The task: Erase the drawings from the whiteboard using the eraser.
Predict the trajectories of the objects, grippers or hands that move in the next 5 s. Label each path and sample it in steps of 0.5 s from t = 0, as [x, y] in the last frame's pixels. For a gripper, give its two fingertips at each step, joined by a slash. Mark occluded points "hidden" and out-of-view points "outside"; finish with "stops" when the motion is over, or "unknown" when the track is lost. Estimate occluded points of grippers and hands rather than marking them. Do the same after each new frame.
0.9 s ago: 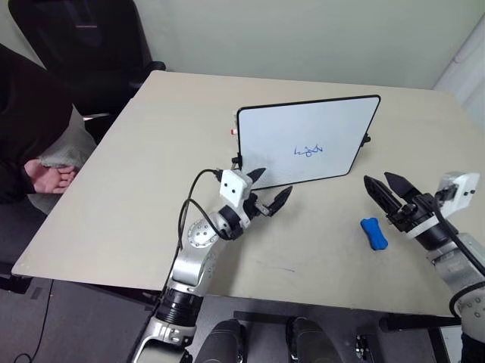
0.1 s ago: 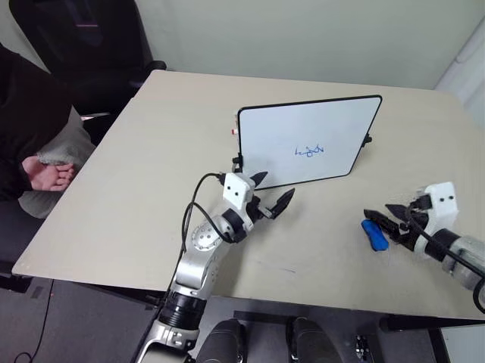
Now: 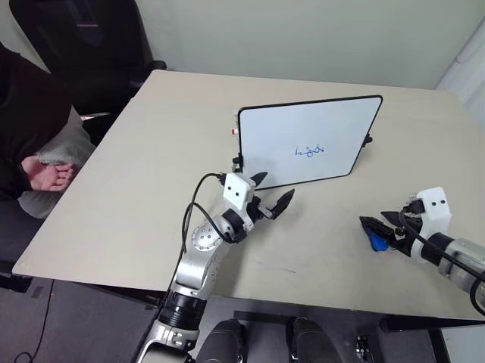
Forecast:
blue bone-shaped eraser: [374, 234] [376, 234] [377, 235] [374, 233] [359, 203] [310, 148] [297, 165] [312, 153] [310, 161] [314, 146] [313, 160]
left gripper: [268, 172]/[295, 189] [267, 174]/[294, 190] [266, 175]/[293, 191] [264, 175]/[291, 191] [262, 175]/[289, 191] [260, 173]/[286, 190] [258, 173]/[285, 189] stops
right gripper: [359, 217]/[380, 212] [361, 229]/[383, 223] [364, 240]/[386, 234] [366, 239]/[383, 235] [353, 209]/[366, 206] [305, 157]/[318, 154] [293, 172]/[305, 169] [307, 160]/[319, 157] [304, 168]/[317, 165] [308, 153]/[321, 151] [307, 167]/[320, 164]

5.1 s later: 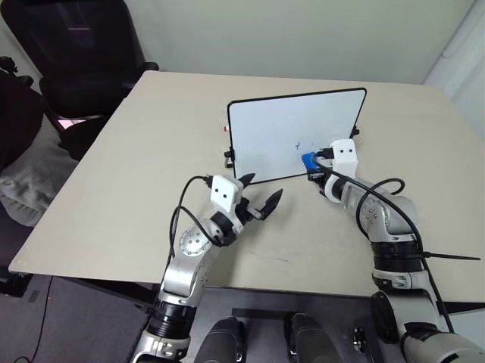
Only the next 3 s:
blue bone-shaped eraser: [312, 165] [307, 141] [307, 162] [317, 150] [323, 163] [337, 138] [373, 190]
right gripper: [307, 171]/[319, 169] [302, 148]/[314, 146] [302, 169]/[314, 166] [311, 157]/[324, 155] [317, 169]/[329, 166] [331, 146]/[344, 144] [367, 197]/[379, 195]

